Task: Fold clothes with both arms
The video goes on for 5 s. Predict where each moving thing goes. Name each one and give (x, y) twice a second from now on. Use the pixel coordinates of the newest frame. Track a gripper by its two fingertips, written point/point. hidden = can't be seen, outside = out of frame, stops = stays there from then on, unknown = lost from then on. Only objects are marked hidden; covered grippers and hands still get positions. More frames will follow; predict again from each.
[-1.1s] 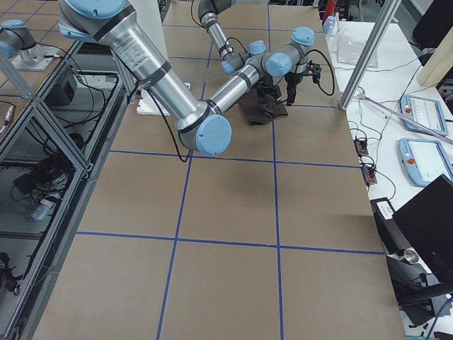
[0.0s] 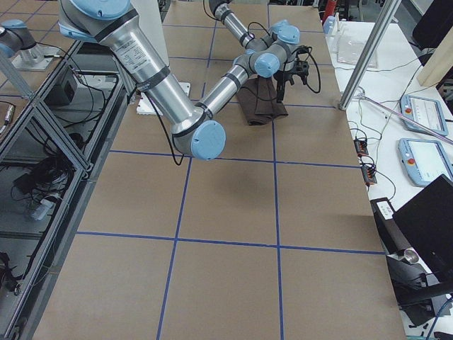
robot's left gripper: (293, 85)/(304, 85) (291, 64)/(301, 65) (289, 43)/(298, 45) stops
robot's right gripper: (278, 88)/(278, 102) (273, 84)/(269, 97) (277, 86)/(270, 97) (273, 89)/(265, 99) (272, 99)/(261, 105) (269, 103)/(259, 107) (266, 105)/(256, 108) (261, 106)/(260, 106) (261, 106)/(260, 106) (264, 105)/(255, 108) (262, 107)/(254, 110)

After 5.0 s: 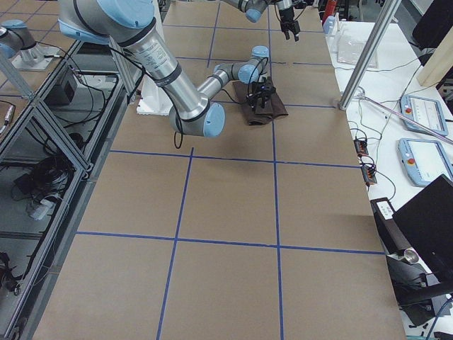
robot's left gripper: (288, 40)/(296, 42) (288, 41)/(296, 42) (288, 41)/(296, 42) (288, 41)/(296, 42) (288, 41)/(296, 42) (285, 41)/(293, 42) (280, 32)/(285, 35) (276, 13)/(277, 19) outside/(266, 2) outside outside
robot's right gripper: (263, 107)/(254, 110) (259, 109)/(259, 109) (267, 108)/(267, 108) (282, 103)/(282, 103) (297, 95)/(291, 99) (309, 94)/(297, 104) (314, 117)/(305, 131) (310, 158)/(307, 177) (277, 205)/(281, 228) (254, 207)/(257, 231) (241, 219)/(241, 243)

